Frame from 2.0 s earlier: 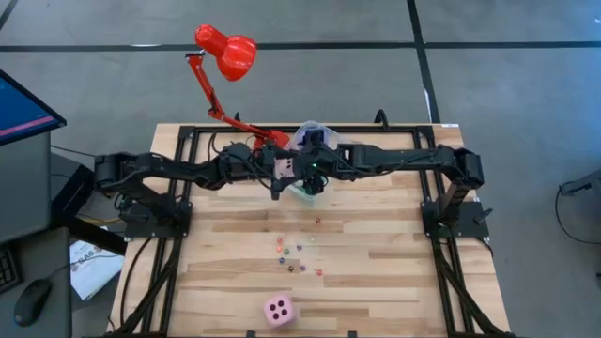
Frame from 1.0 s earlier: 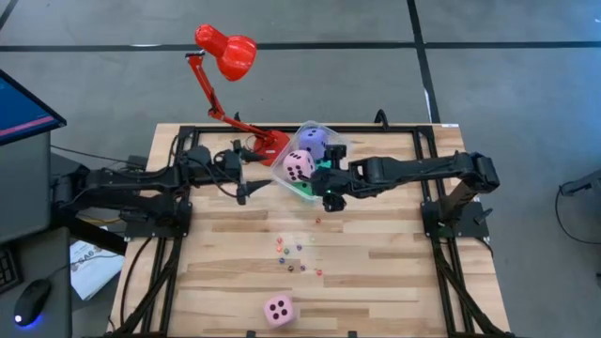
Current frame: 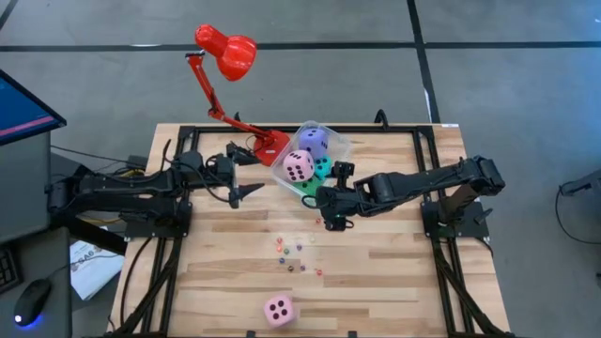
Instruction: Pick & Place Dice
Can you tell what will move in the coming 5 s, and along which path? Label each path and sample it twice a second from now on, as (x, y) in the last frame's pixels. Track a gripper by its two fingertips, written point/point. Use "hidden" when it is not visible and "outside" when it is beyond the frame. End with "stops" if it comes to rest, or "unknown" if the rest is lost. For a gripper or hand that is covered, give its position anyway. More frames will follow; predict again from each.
right gripper: (326, 186)/(326, 196) (329, 185)/(329, 196) (330, 182)/(330, 193) (329, 177)/(329, 187) (344, 168)/(342, 176) (363, 159)/(359, 165) (366, 161)/(363, 168) (366, 170)/(364, 177) (379, 172)/(377, 180) (385, 173)/(384, 181) (390, 171)/(389, 178)

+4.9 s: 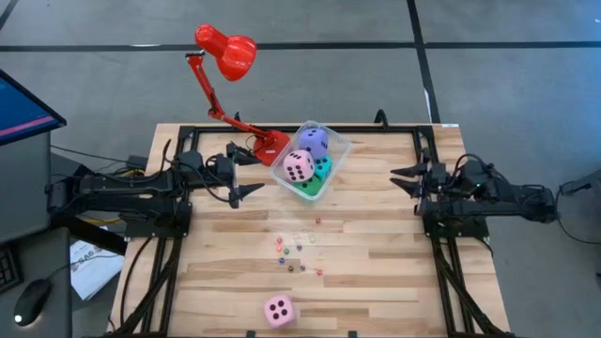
left gripper: (262, 161)/(265, 184) (262, 161)/(265, 184) (261, 160)/(265, 183) (260, 158)/(264, 180) (258, 151)/(263, 173) (259, 150)/(264, 171) (268, 167)/(272, 187) (284, 191)/(288, 212) (296, 218)/(300, 241) (299, 253)/(302, 277) (291, 285)/(290, 307)

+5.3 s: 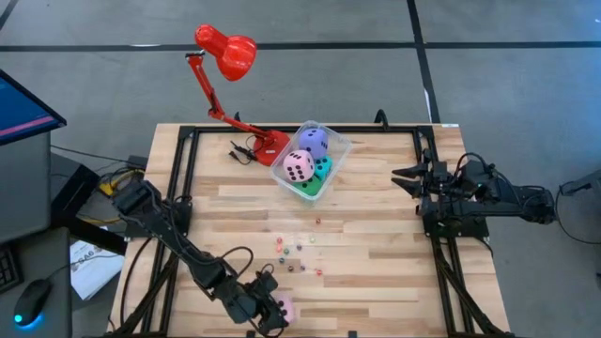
large pink die: (279, 311) (286, 299) (283, 283) (276, 269) (275, 267) (274, 265) (277, 260) stops
small blue die: (282, 260) (282, 260) hidden hidden hidden (287, 254) (291, 252) stops
left gripper: (283, 301)/(273, 320) (289, 286)/(283, 308) (293, 269)/(299, 290) (290, 266)/(294, 286) (281, 268)/(283, 288) (272, 270)/(273, 290) (272, 267)/(274, 291) (274, 252)/(281, 279) (272, 220)/(282, 243) (267, 178)/(282, 199) (277, 184)/(288, 207)

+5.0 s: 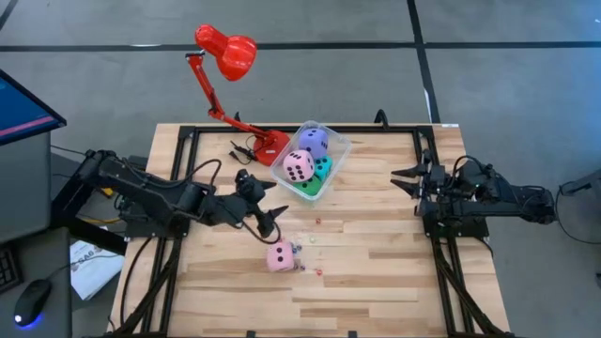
left gripper: (277, 184)/(288, 207) (302, 193)/(310, 222) (309, 202)/(314, 230) (312, 213)/(317, 242) (314, 225)/(320, 255) (300, 229)/(307, 256) (291, 237)/(291, 263) (291, 242)/(285, 268) stops

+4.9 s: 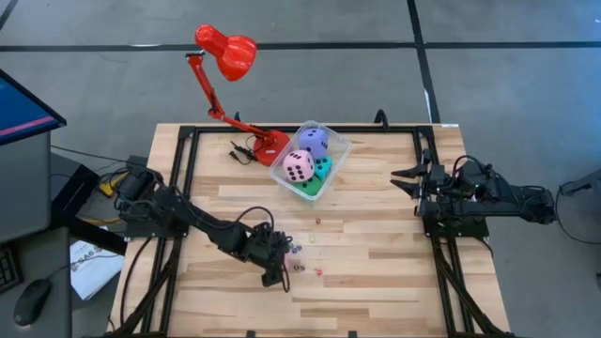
left gripper: (290, 241)/(283, 267) (287, 233)/(283, 260) (284, 231)/(280, 259) (283, 235)/(276, 262) (281, 239)/(272, 266) (281, 241)/(273, 269) (279, 239)/(273, 266) (277, 238)/(272, 265) (279, 239)/(272, 266) stops

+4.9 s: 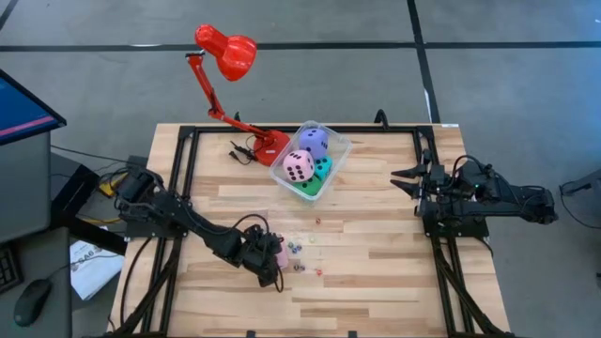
large pink die: (274, 254) (279, 258) (281, 259) (283, 255) (292, 222) (309, 180) (320, 163) stops
left gripper: (282, 241)/(272, 267) (283, 245)/(276, 269) (284, 247)/(277, 270) (283, 242)/(279, 266) (285, 209)/(296, 231) (299, 168)/(318, 189) (309, 152)/(330, 171) (312, 147)/(332, 164) (312, 139)/(329, 157) (309, 151)/(321, 174) (308, 178)/(316, 204)

